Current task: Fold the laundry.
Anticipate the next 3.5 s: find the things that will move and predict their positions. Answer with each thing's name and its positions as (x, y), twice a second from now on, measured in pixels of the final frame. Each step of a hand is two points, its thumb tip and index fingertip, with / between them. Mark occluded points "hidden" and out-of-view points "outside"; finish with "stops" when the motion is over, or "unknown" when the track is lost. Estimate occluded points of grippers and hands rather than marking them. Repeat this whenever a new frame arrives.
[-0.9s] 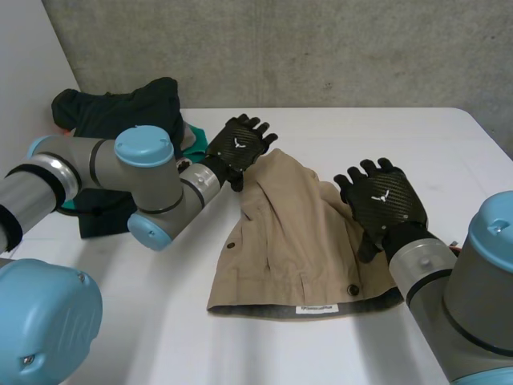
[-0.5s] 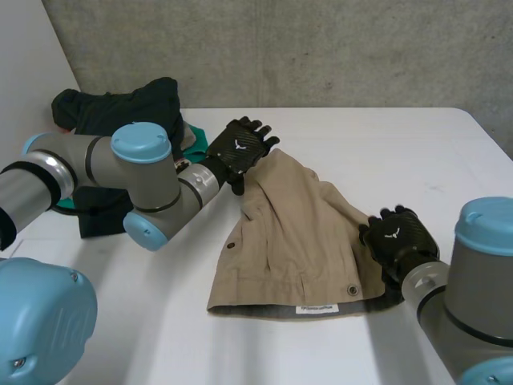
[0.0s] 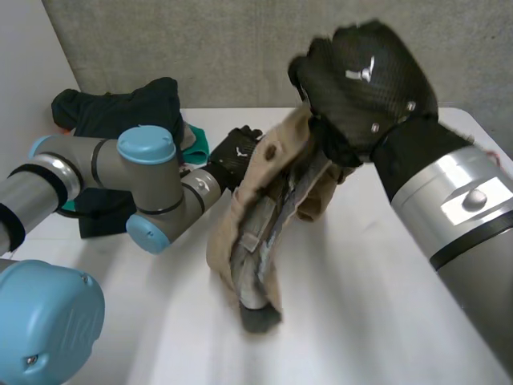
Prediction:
khaki shorts: (273, 205) (311, 217) (316, 229) (306, 229) (287, 163) (244, 116) (273, 68) (274, 160)
left robot hand: (244, 192)/(267, 144) (226, 226)/(256, 179) (195, 248)/(226, 189) (190, 274)/(216, 214) outside outside outside (199, 175)/(210, 144)
right robot hand: (319, 132)/(303, 96) (360, 128)/(352, 99) (391, 166)/(372, 110) (383, 217)/(360, 163) outside outside outside (375, 173)/(366, 150)

